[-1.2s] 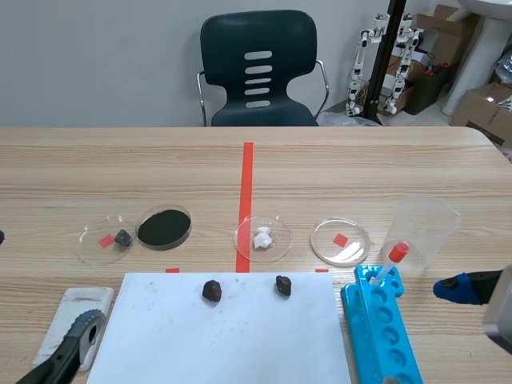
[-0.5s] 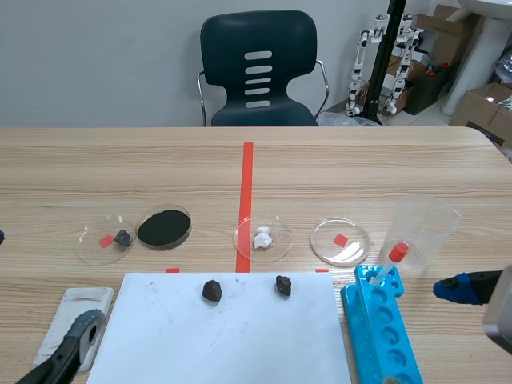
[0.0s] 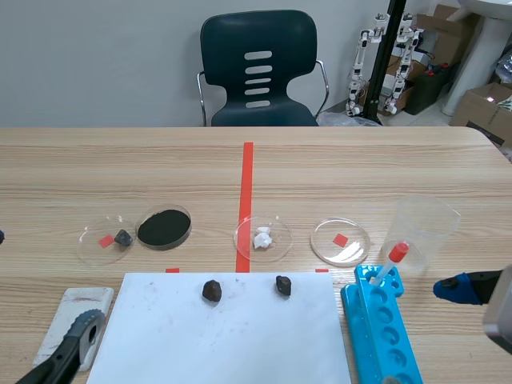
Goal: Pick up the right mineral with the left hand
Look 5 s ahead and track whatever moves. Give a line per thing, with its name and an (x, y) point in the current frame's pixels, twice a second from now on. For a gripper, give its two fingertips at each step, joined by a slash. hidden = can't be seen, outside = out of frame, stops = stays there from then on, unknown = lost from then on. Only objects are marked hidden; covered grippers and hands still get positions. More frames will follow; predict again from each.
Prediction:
robot's left gripper: (8, 239)/(96, 308) (25, 249)/(105, 315) (123, 216)/(189, 281) (176, 227)/(228, 281) (213, 245)/(277, 278) (242, 251)/(310, 269) (256, 257)/(324, 276) (260, 263)/(324, 281) (243, 269)/(304, 288) (246, 269)/(307, 288) (256, 271)/(317, 294)

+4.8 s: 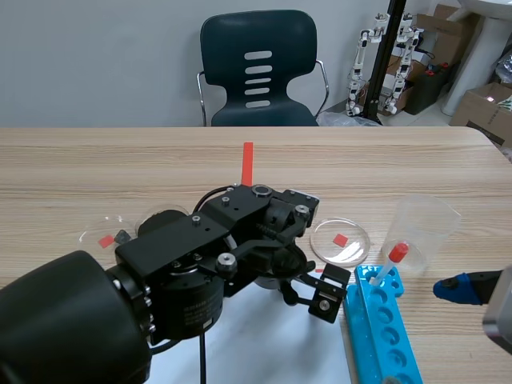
robot's left gripper: (255, 271)/(316, 292) (256, 272)/(318, 294) (261, 271)/(323, 292) (262, 270)/(323, 290) (278, 275)/(305, 284) (285, 279)/(297, 283) (304, 242)/(316, 245) (218, 209)/(230, 210) (125, 201)/(139, 205) (62, 236)/(79, 243) (58, 235)/(76, 242)

